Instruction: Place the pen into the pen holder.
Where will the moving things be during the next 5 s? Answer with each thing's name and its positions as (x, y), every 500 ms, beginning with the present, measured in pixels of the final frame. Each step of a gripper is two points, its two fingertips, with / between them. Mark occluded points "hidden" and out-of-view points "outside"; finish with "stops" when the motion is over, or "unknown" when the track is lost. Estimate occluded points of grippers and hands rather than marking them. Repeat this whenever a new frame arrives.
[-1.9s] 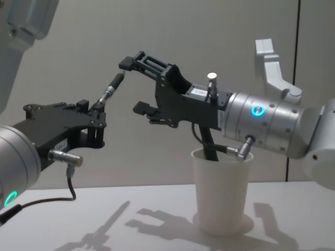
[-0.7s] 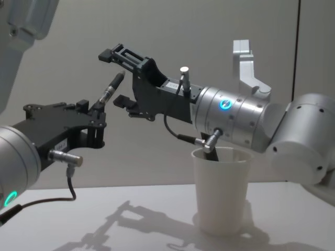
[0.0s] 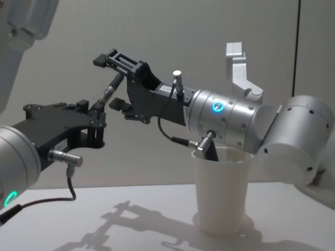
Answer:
black and silver pen: (103, 100) (103, 100) (103, 100) (103, 100) (104, 102) (113, 76) (131, 48) (175, 48) (226, 70) (273, 75) (301, 59)
left gripper: (85, 103)/(100, 106) (85, 103)/(100, 106) (85, 103)/(100, 106) (85, 103)/(100, 107) (77, 101)/(110, 109) (66, 99)/(115, 111) (50, 98)/(110, 112) (13, 93)/(71, 107) (0, 87)/(42, 99) (0, 86)/(33, 98) (0, 85)/(31, 97)
right gripper: (97, 61)/(113, 105) (100, 71)/(110, 97) (102, 78)/(110, 91) (103, 80)/(109, 91) (104, 80)/(110, 91) (113, 52)/(119, 62) (130, 22)/(137, 31) (173, 21)/(181, 25) (220, 44)/(231, 44) (265, 51)/(278, 50) (291, 35)/(307, 35)

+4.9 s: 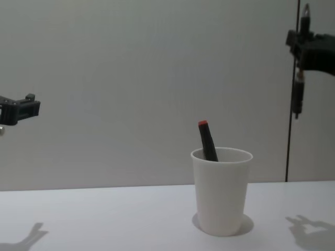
black and silver pen: (301, 61) (301, 51) (275, 67) (249, 83) (231, 118) (224, 179) stops
left gripper: (0, 85)/(31, 97) (0, 85)/(30, 97) (0, 85)/(30, 97) (0, 85)/(30, 97) (0, 85)/(30, 97) (0, 85)/(30, 97) (0, 85)/(30, 97) (0, 85)/(31, 97) (13, 89)/(55, 102) (61, 99)/(115, 114) (106, 107)/(156, 122)
right gripper: (292, 38)/(307, 38) (291, 25)/(308, 25) (264, 43)/(280, 42) (238, 61)/(253, 59) (216, 74)/(236, 71) (200, 82)/(234, 73) (248, 63)/(273, 57) (296, 45)/(312, 41) (324, 35)/(334, 31) outside (316, 115)/(334, 111)

